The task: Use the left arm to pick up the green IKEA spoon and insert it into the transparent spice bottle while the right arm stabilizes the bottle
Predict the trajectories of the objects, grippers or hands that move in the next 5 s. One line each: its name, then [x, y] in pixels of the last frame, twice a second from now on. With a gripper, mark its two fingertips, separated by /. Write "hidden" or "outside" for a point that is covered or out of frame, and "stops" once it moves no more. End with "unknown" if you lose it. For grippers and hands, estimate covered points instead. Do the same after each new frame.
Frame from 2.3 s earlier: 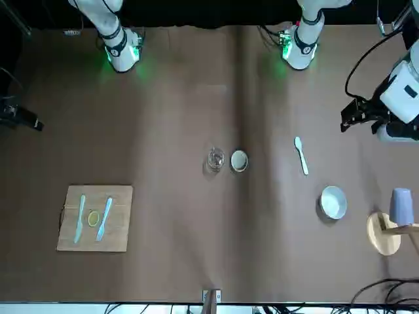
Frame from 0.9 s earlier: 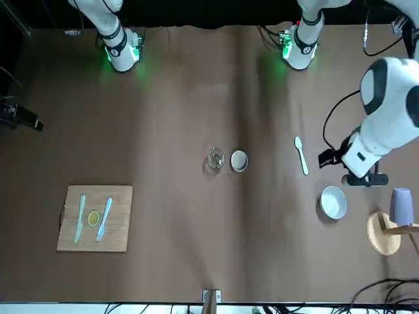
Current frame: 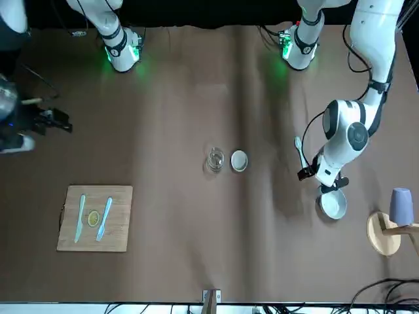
light green plastic spoon: [301, 156] [301, 156] [301, 156] [301, 156] [301, 156] [300, 160] [298, 166] [296, 173] [292, 177] [288, 179] [282, 181]
left gripper: [71, 131]/[44, 133] [122, 153]/[97, 159] [135, 147]/[115, 160] [143, 141]/[127, 159] [151, 134]/[138, 159] [162, 132]/[154, 159] [176, 133]/[172, 159] [190, 134]/[190, 160] [197, 138]/[198, 163] [201, 143]/[201, 168] [204, 146]/[205, 170]
right gripper: [300, 179]/[319, 178] [297, 171]/[314, 169] [298, 171]/[313, 169] [300, 171]/[311, 168] [302, 170]/[309, 168] [301, 174]/[306, 172] [298, 180]/[303, 179] [296, 187]/[300, 186] [291, 192]/[295, 191] [284, 194]/[289, 194] [277, 195]/[281, 196]

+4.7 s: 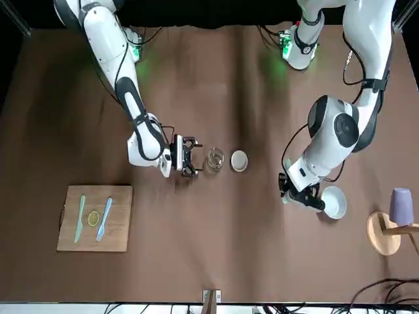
light green plastic spoon: [286, 181] [278, 181] [270, 182] [258, 176] [244, 167] [230, 158] [220, 152] [221, 147] [221, 147] [222, 148] [223, 150]
left gripper: [202, 146]/[203, 170] [206, 146]/[207, 170] [209, 146]/[210, 170] [213, 147]/[214, 169] [217, 147]/[217, 167] [221, 147]/[221, 166] stops
right gripper: [282, 196]/[286, 196] [273, 194]/[277, 196] [265, 192]/[267, 197] [253, 183]/[255, 189] [241, 170]/[241, 175] [228, 156]/[228, 161] [218, 147]/[218, 152] [219, 141]/[219, 146] [220, 139]/[219, 145] [221, 142]/[220, 147] [222, 144]/[222, 150]

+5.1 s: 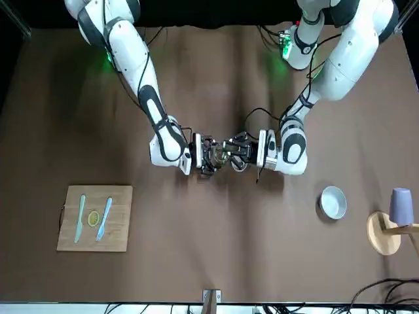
light green plastic spoon: [223, 150] [222, 152] [216, 150] [215, 156] stops
left gripper: [222, 147]/[221, 166] [222, 146]/[221, 166] [222, 146]/[221, 167] [218, 148]/[216, 173] [210, 150]/[210, 175] [193, 152]/[193, 177] [157, 163]/[154, 189] [114, 182]/[102, 207] [93, 169]/[75, 186] [75, 154]/[50, 161] [59, 140]/[31, 140]
right gripper: [223, 145]/[222, 150] [224, 145]/[223, 155] [229, 139]/[227, 166] [249, 149]/[244, 177] [263, 156]/[263, 186] [283, 166]/[292, 194] [299, 173]/[317, 190] [316, 176]/[341, 182] [330, 170]/[357, 171] [344, 164]/[372, 160] [356, 156]/[384, 150]

